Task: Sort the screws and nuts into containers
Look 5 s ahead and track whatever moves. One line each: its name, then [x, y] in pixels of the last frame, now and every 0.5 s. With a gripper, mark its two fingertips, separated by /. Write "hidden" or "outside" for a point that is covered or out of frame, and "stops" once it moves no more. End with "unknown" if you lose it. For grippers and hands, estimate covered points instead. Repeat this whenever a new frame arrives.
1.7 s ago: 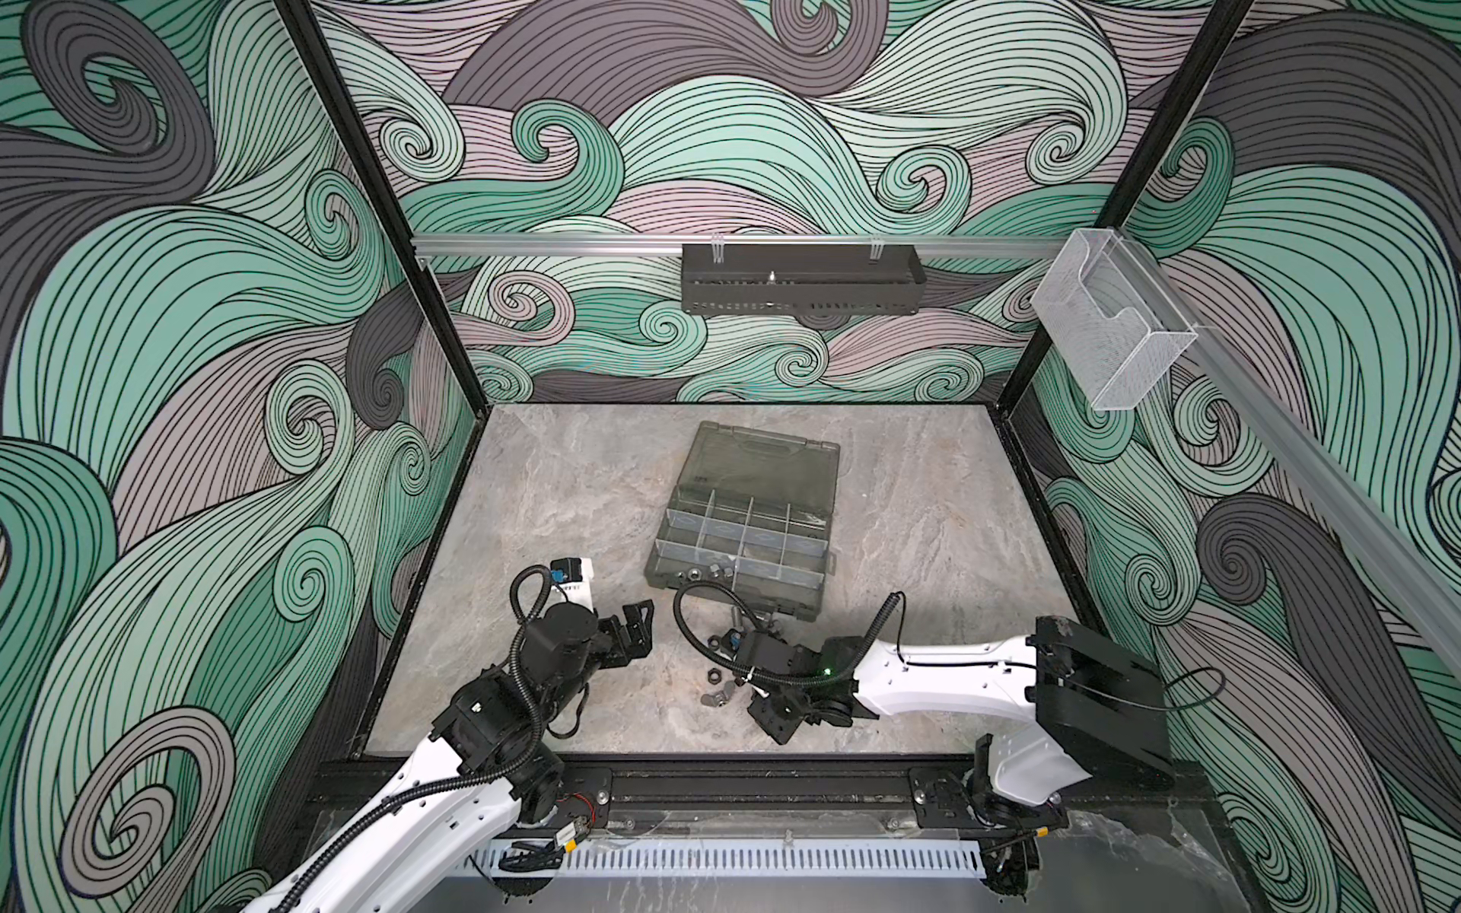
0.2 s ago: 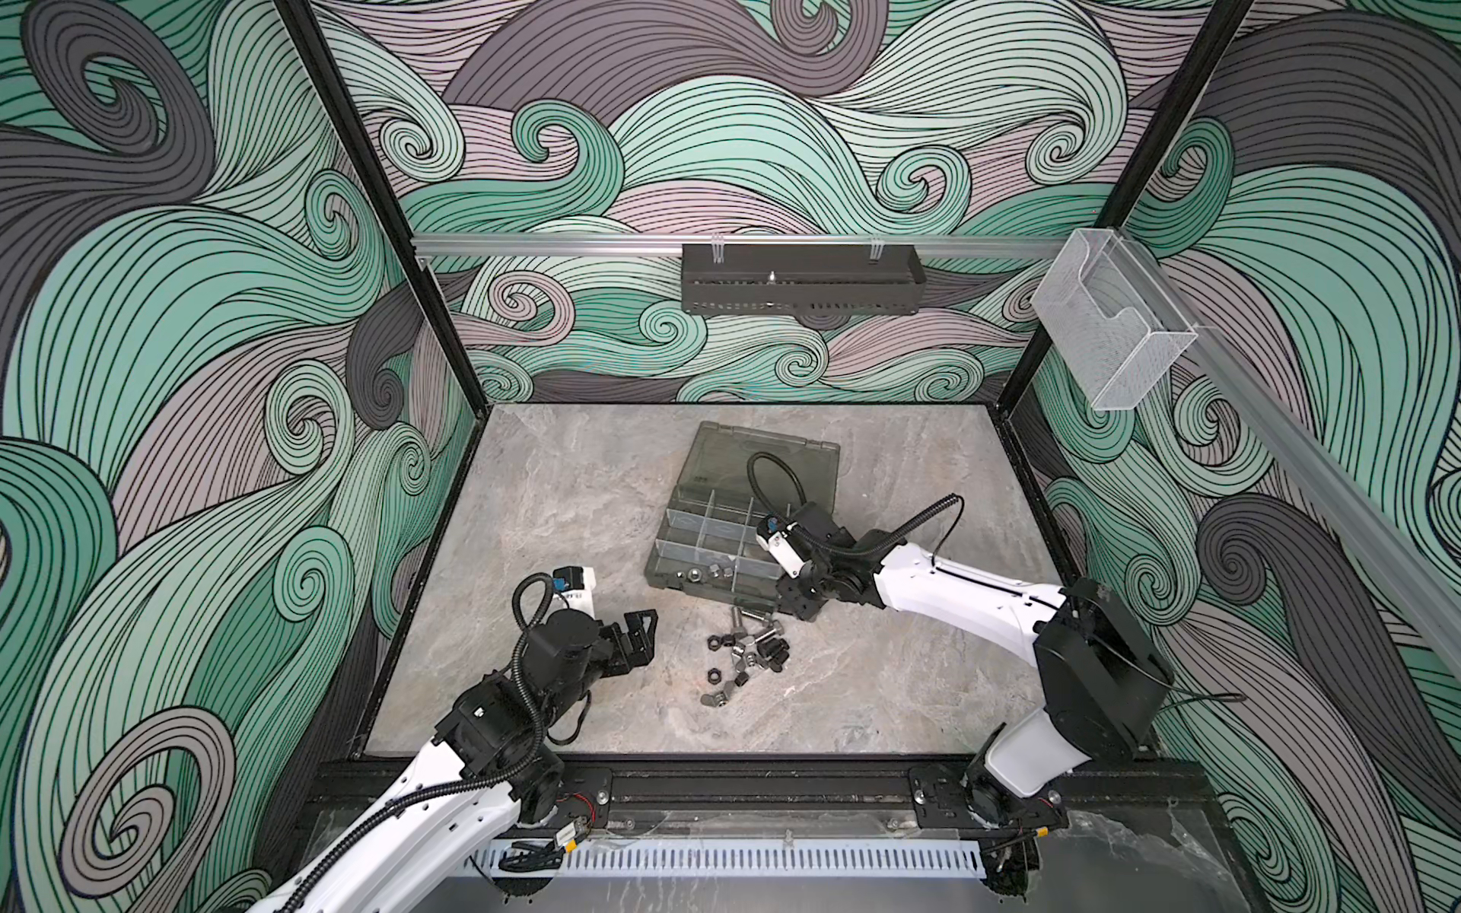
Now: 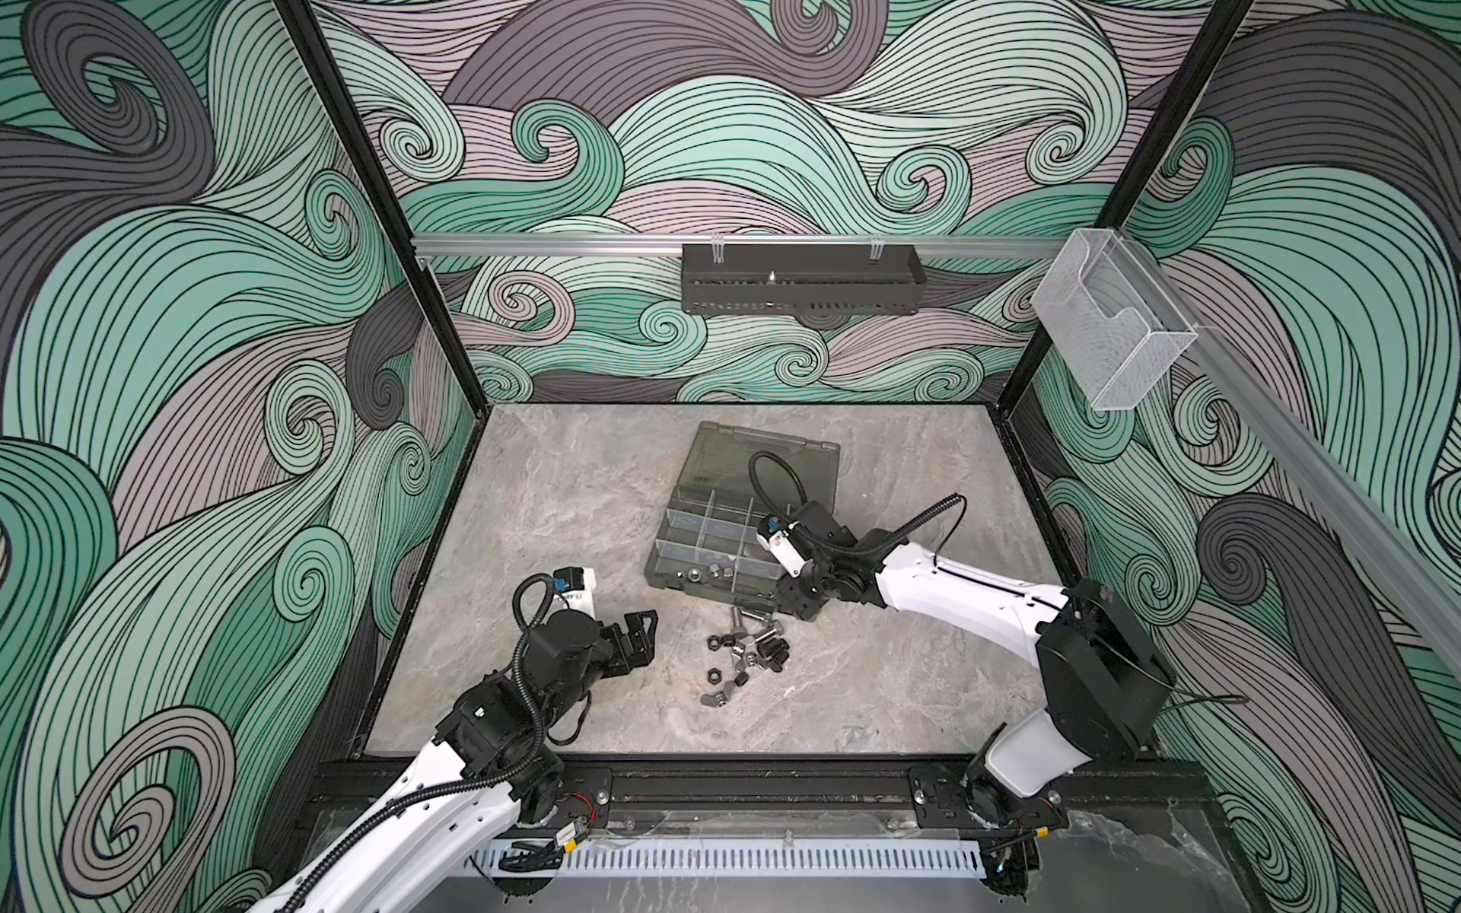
robot's right gripper: [785, 593]/[798, 580] [781, 600]/[794, 586] [760, 652]/[769, 634] [738, 701]/[743, 680] [719, 707]/[723, 685] [718, 711]/[721, 688] [721, 704]/[722, 692] [727, 645]/[730, 635] [777, 576]/[782, 568] [777, 582]/[789, 566] [779, 581]/[793, 564]

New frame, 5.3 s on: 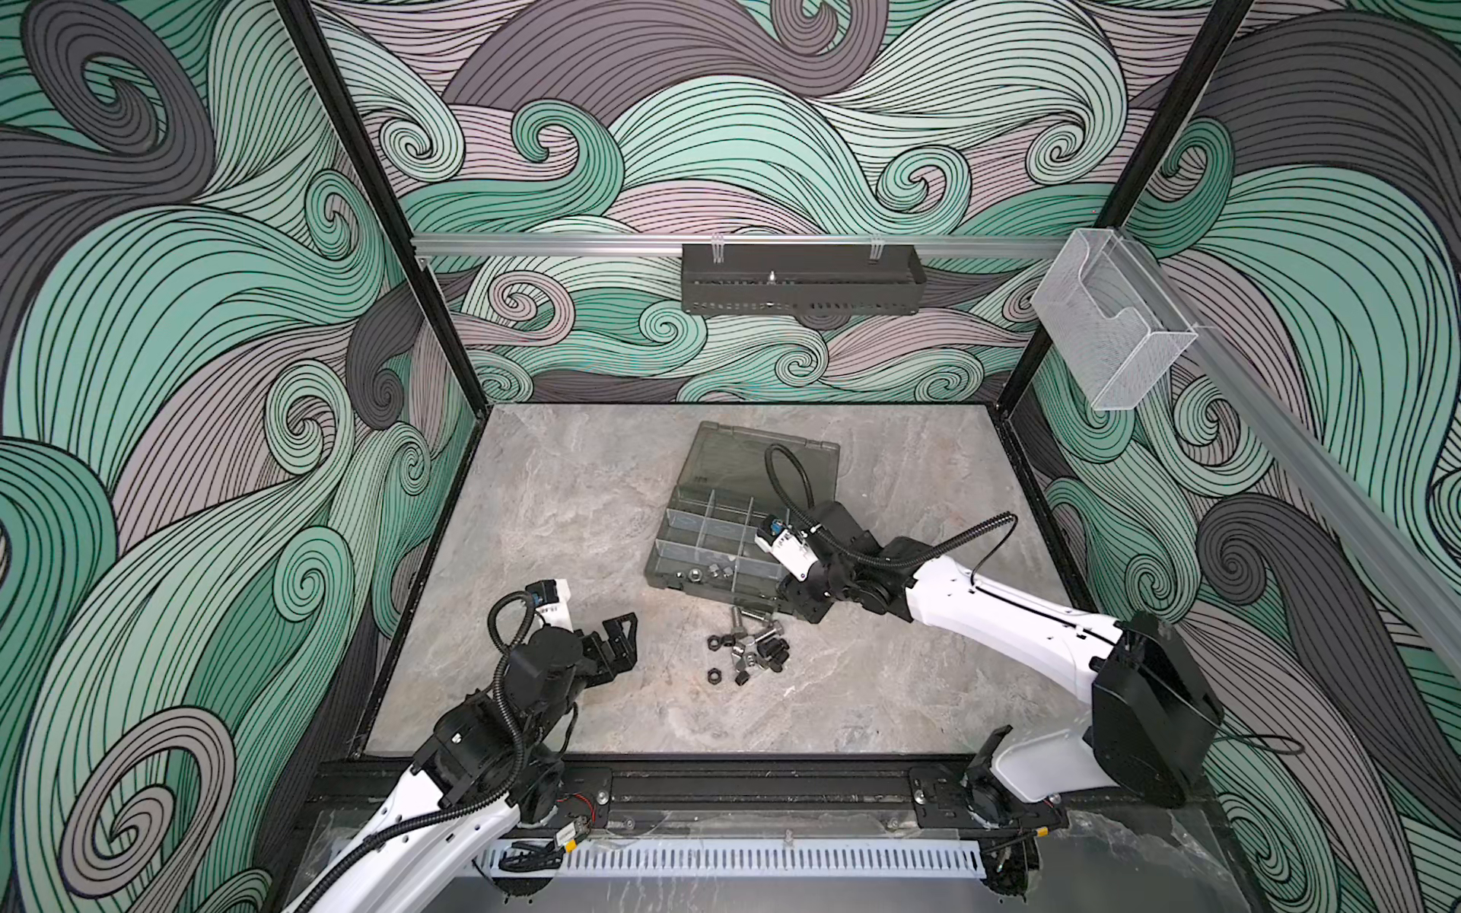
silver wing nut: [751, 660] [751, 660] hidden hidden hidden hidden hidden hidden hidden hidden [804, 598]
robot's left gripper: [585, 634]/[635, 618] [586, 635]/[636, 619] [586, 635]/[636, 619] [586, 635]/[636, 618] [586, 635]/[636, 618] [586, 635]/[636, 618] [594, 640]/[643, 624] [612, 641]/[659, 628] [635, 648]/[680, 640] [691, 635]/[728, 642] [724, 644]/[750, 654]
robot's right gripper: [780, 594]/[793, 577] [763, 638]/[773, 621] [754, 666]/[761, 648] [744, 662]/[751, 644] [748, 674]/[753, 656] [748, 669]/[751, 659] [753, 618]/[757, 608] [791, 582]/[798, 574] [789, 582]/[805, 566] [815, 589]/[835, 573] [828, 598]/[850, 585]

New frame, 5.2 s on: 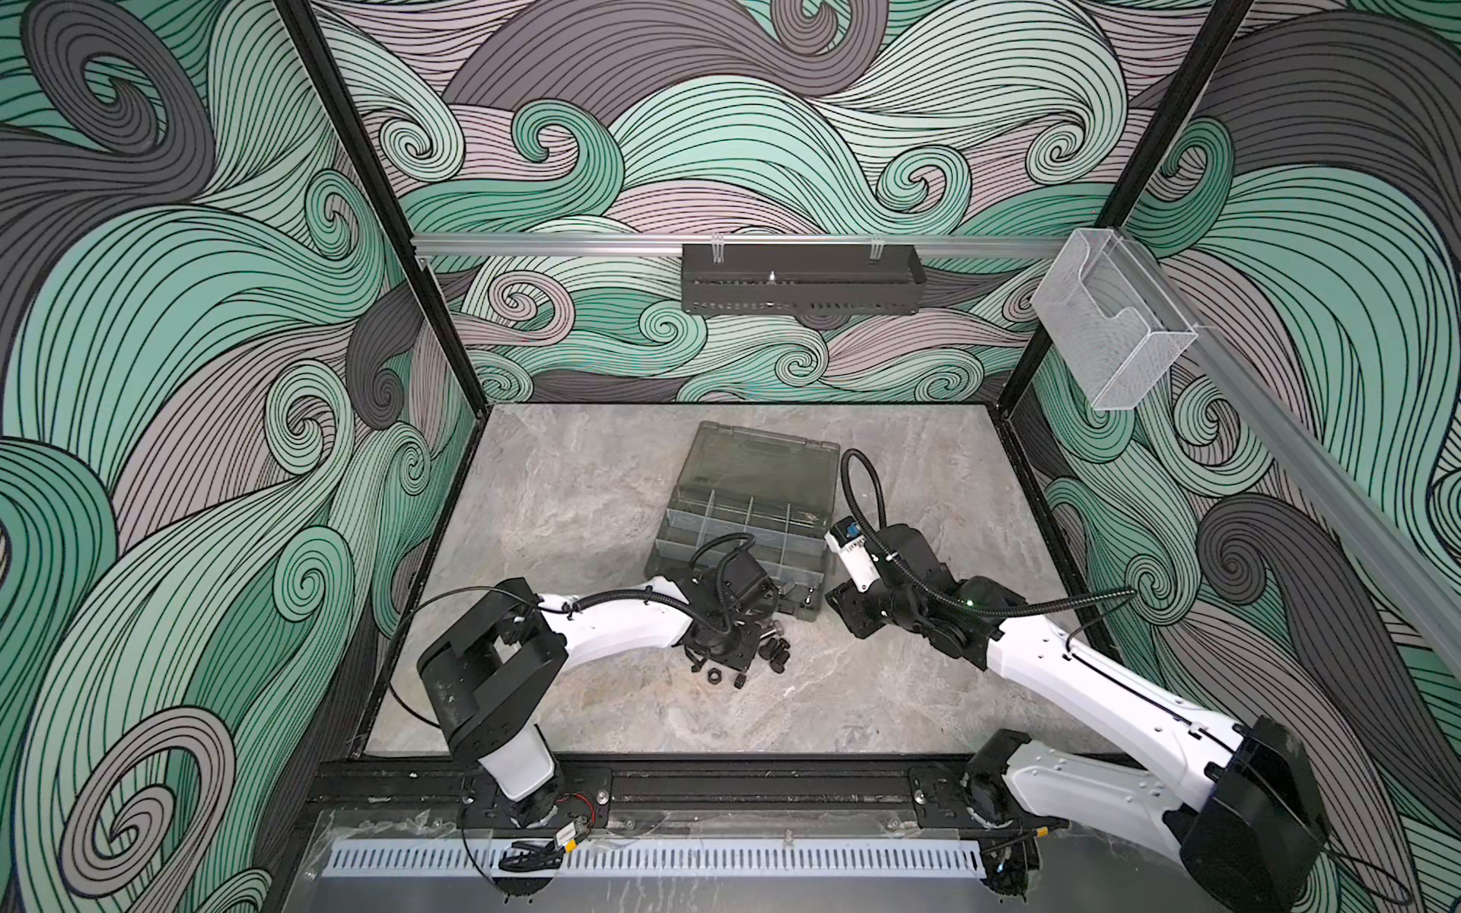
robot's left gripper: [727, 649]/[751, 658] [735, 650]/[752, 656] [743, 650]/[752, 654] [764, 613]/[772, 617] [769, 577]/[778, 580] [761, 576]/[781, 582] [757, 572]/[784, 580] [722, 566]/[752, 572] [675, 592]/[708, 595] [644, 614]/[679, 615] [629, 623]/[664, 621]
robot's right gripper: [828, 598]/[850, 585] [829, 599]/[851, 585] [829, 599]/[852, 585] [835, 597]/[857, 584] [839, 598]/[861, 584] [840, 598]/[863, 584] [842, 596]/[865, 583] [839, 605]/[861, 593] [817, 628]/[837, 615] [793, 662]/[814, 648] [778, 651]/[800, 640]

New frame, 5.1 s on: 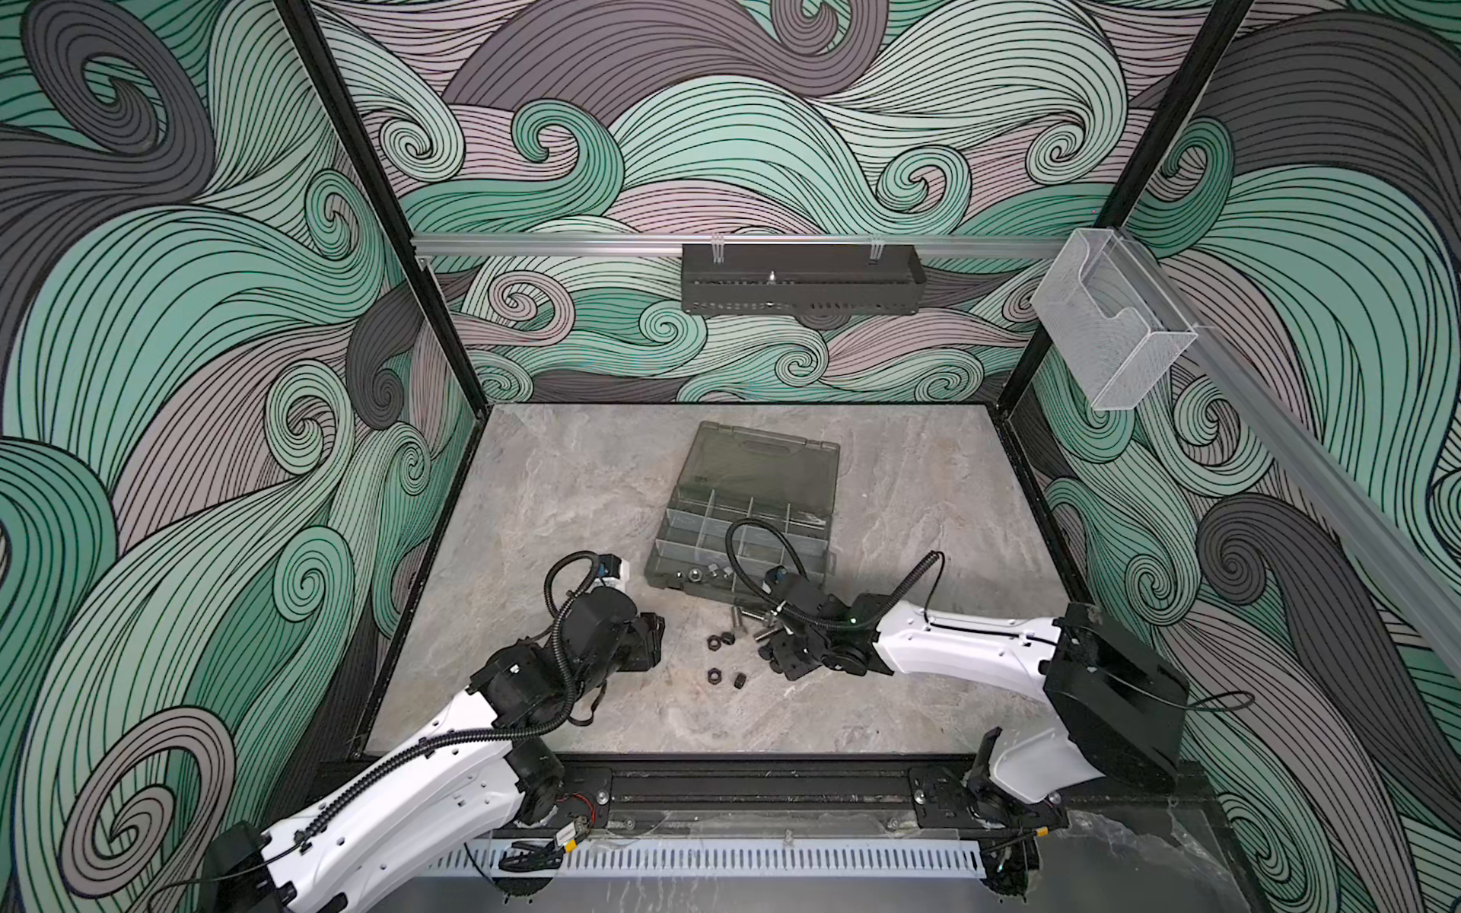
black bolt: [776, 662] [784, 673] [787, 677] hidden hidden hidden hidden hidden hidden hidden [792, 557]
robot's right gripper: [775, 653]/[797, 641] [785, 664]/[807, 652] [790, 664]/[811, 652] [788, 694]/[805, 679] [783, 680]/[789, 674] [779, 614]/[785, 609] [794, 554]/[800, 550] [793, 556]/[807, 546] [791, 548]/[806, 539] [785, 593]/[799, 582] [771, 646]/[784, 633]

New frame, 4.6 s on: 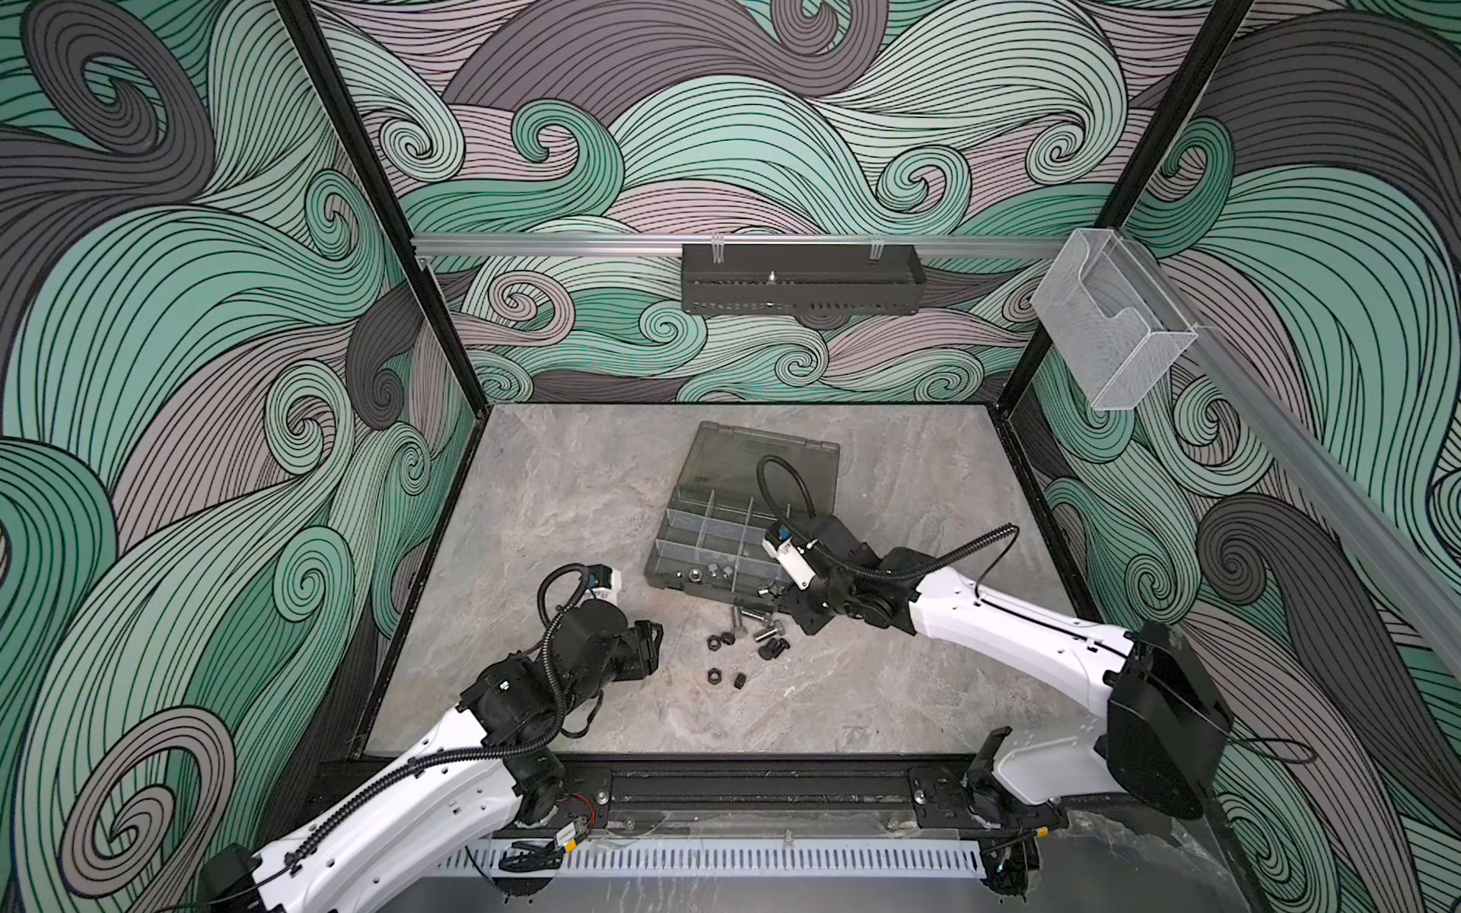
robot's right gripper: [783, 603]/[797, 592] [769, 649]/[782, 636] [763, 661]/[774, 648] [756, 652]/[764, 643] [760, 651]/[766, 646] [762, 640]/[767, 636] [789, 569]/[794, 565] [793, 542]/[802, 537] [795, 539]/[809, 531] [809, 599]/[823, 590] [818, 645]/[834, 637]

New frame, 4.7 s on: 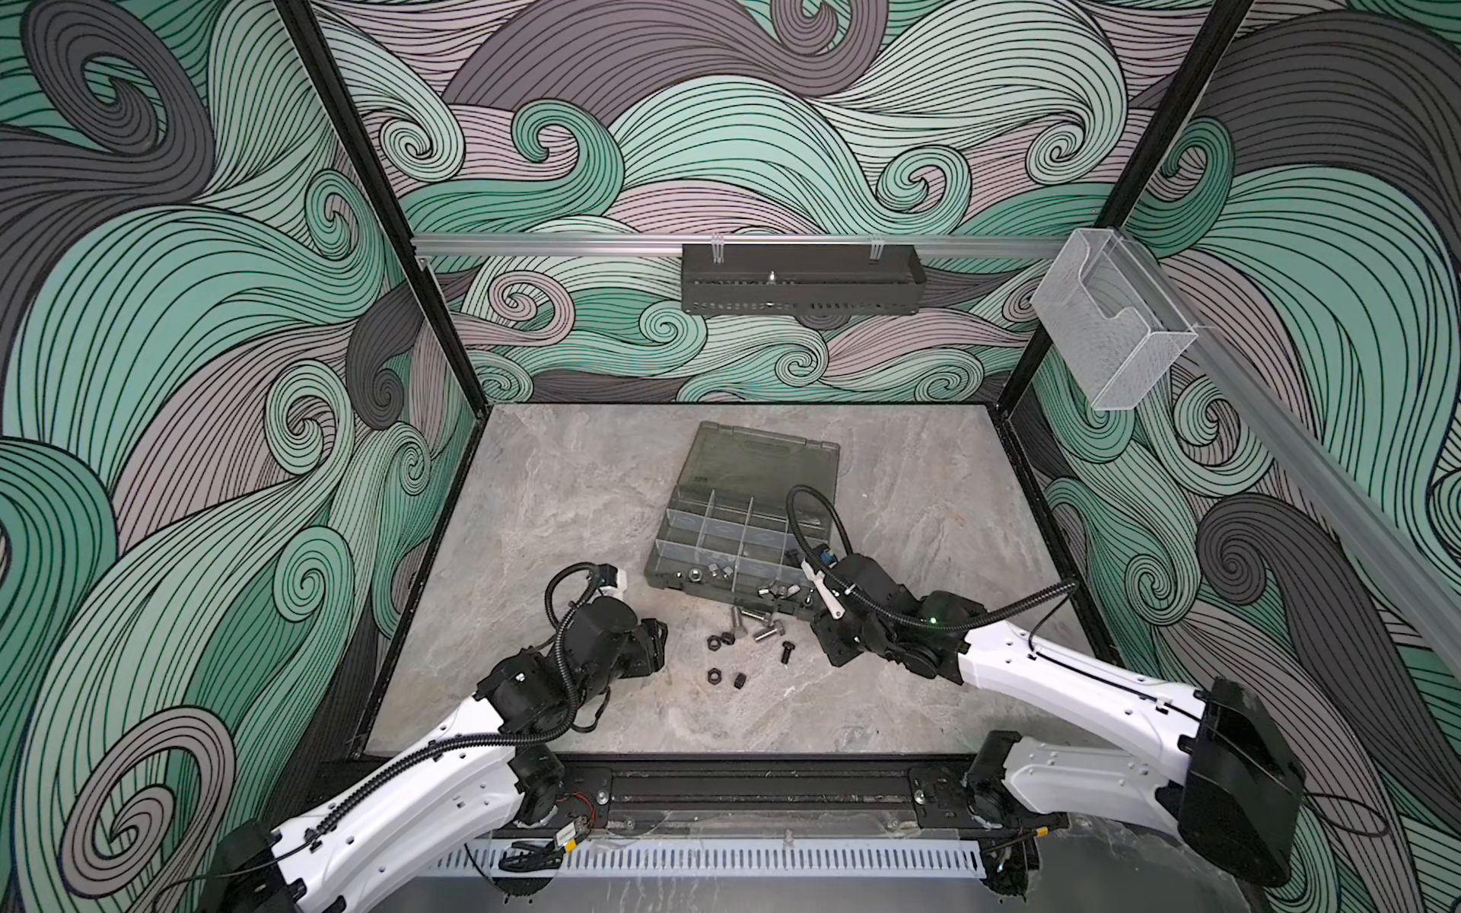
robot's right gripper: [813, 627]/[828, 618] [812, 650]/[827, 642] [795, 659]/[814, 650] [781, 650]/[802, 641] [778, 653]/[799, 643] [785, 652]/[795, 647] [792, 654]/[798, 651] [797, 617]/[803, 614] [807, 554]/[813, 552] stops

